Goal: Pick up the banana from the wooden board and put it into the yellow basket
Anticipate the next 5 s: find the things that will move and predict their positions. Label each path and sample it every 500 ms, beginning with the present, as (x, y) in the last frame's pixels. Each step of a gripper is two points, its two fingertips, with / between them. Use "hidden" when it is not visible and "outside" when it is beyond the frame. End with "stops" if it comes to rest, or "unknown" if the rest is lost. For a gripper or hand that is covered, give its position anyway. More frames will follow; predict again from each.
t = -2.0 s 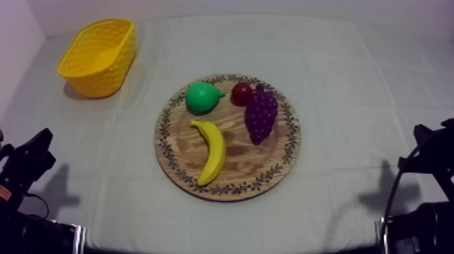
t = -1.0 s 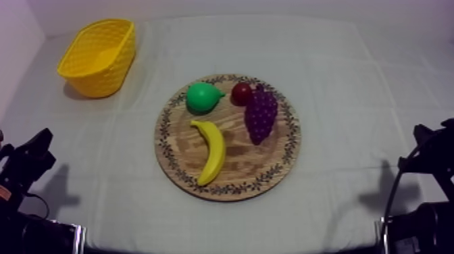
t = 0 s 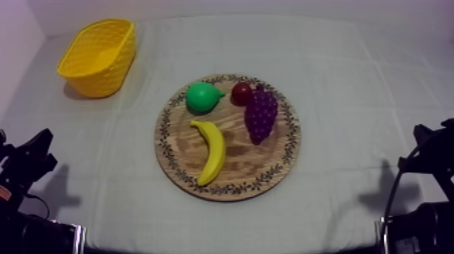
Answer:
robot's left gripper: (51, 133)/(51, 133) (51, 133)/(51, 133) (46, 123)/(46, 123) (40, 52)/(40, 52) (119, 41)/(119, 41) (176, 86)/(176, 86) (176, 128)/(187, 130) (166, 133)/(205, 139) (188, 135)/(223, 140) (196, 145)/(226, 151) (202, 149)/(223, 156)

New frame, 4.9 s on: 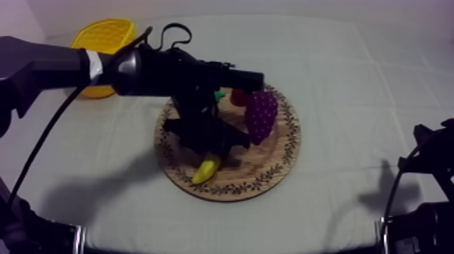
yellow banana: (212, 152) (211, 136) (186, 52) (101, 1) (79, 45) (85, 48) (90, 51) (98, 65) (100, 68) stops
robot's left gripper: (201, 148)/(225, 155) (205, 148)/(220, 155) (184, 52)/(201, 57) outside (77, 43)/(89, 42) (91, 55)/(103, 54) (94, 48)/(108, 47) (95, 49)/(112, 49) (101, 49)/(103, 49) (76, 86)/(76, 86) (52, 134)/(52, 134)

